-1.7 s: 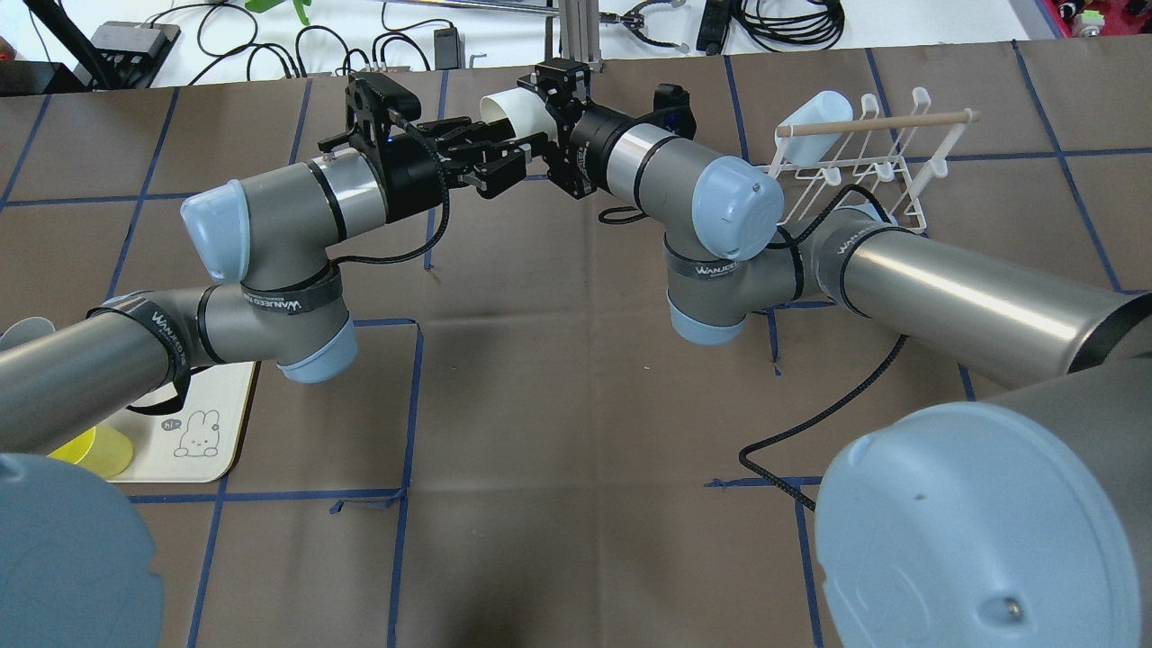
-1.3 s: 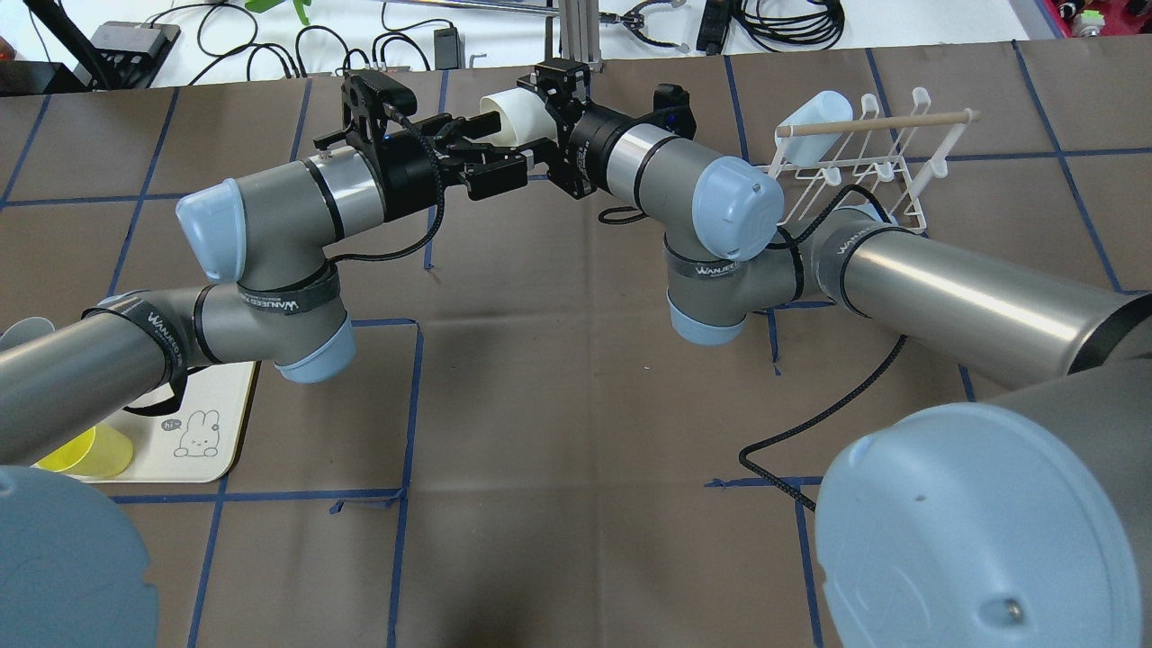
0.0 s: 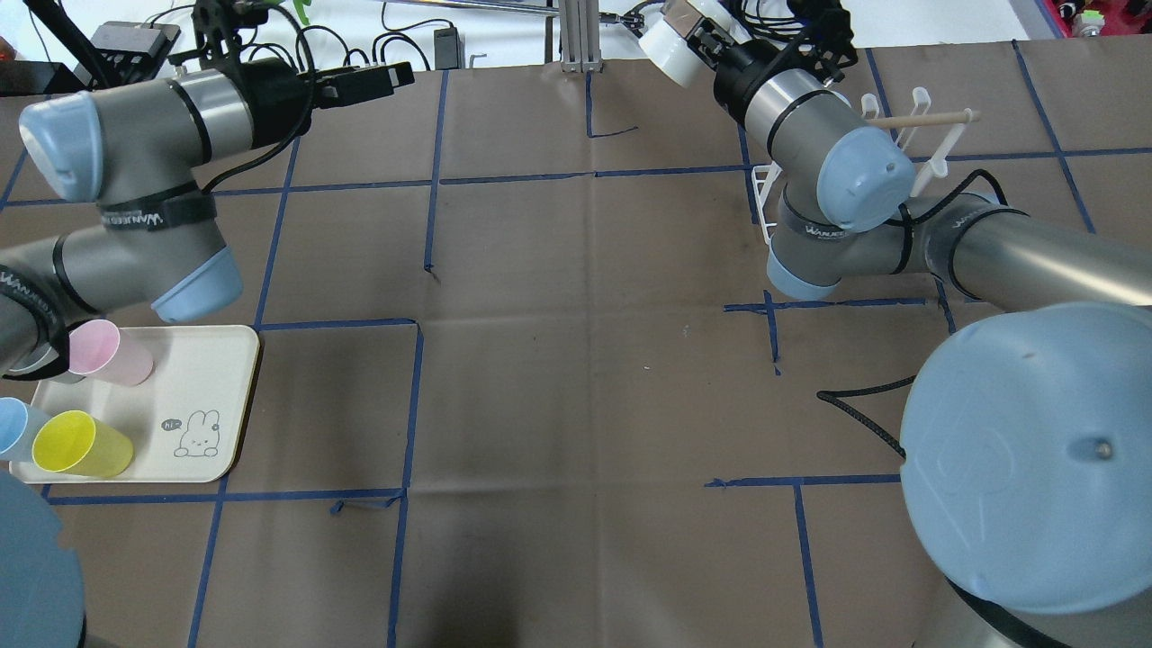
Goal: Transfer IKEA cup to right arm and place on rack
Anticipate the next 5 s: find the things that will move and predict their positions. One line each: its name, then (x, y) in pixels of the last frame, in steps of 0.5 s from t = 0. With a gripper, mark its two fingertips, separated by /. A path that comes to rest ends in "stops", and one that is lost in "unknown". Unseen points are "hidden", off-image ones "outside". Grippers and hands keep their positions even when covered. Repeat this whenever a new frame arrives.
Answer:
white cup: (679, 45) (797, 21) (895, 12) (935, 37) (940, 44) (940, 45) (933, 56) (925, 65) (913, 91) (902, 117) (902, 117)
robot's left gripper: (364, 74)/(410, 71) (363, 75)/(426, 63) (286, 175)/(365, 168) (261, 216)/(348, 212) (263, 235)/(351, 233) (262, 237)/(351, 234) (268, 212)/(357, 208) (279, 211)/(368, 206) stops
robot's right gripper: (668, 7)/(698, 37) outside (870, 7)/outside (906, 38)/(953, 26) (915, 38)/(962, 27) (914, 41)/(960, 30) (907, 52)/(952, 42) (897, 63)/(940, 53) (893, 67)/(951, 53) (917, 20)/(984, 1) outside

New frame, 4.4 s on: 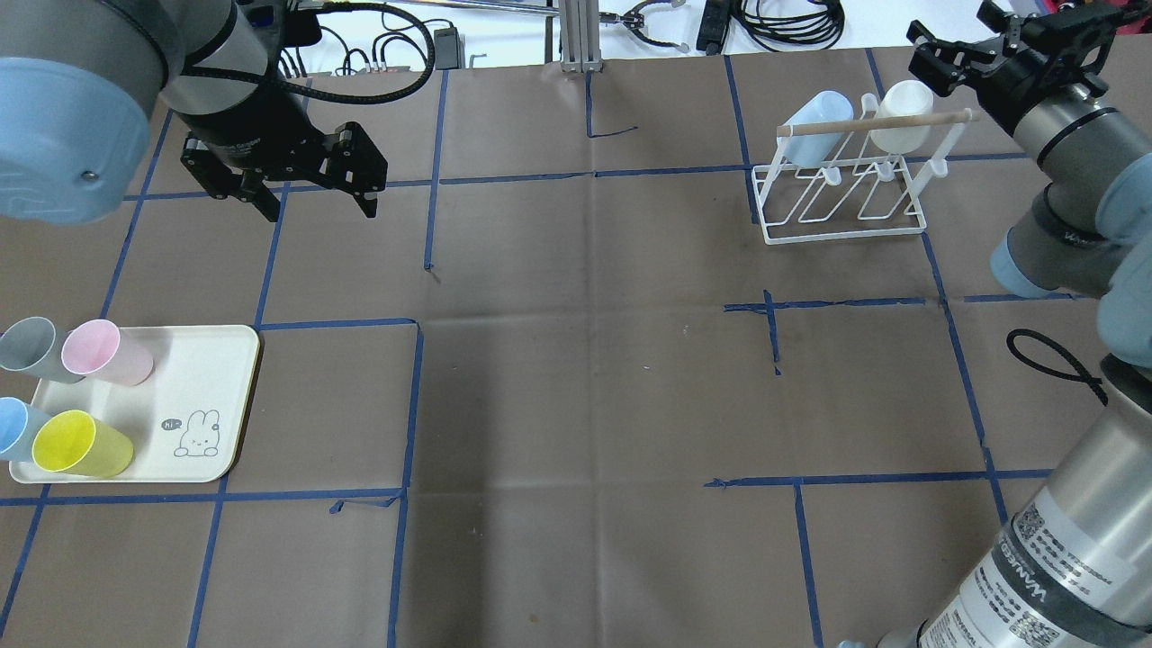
robot's right gripper: (914, 27)/(979, 9) outside outside (864, 76)/(937, 76) (791, 214)/(867, 216) (755, 274)/(839, 265) (757, 278)/(848, 265) (765, 268)/(858, 256) (763, 289)/(858, 278) stops

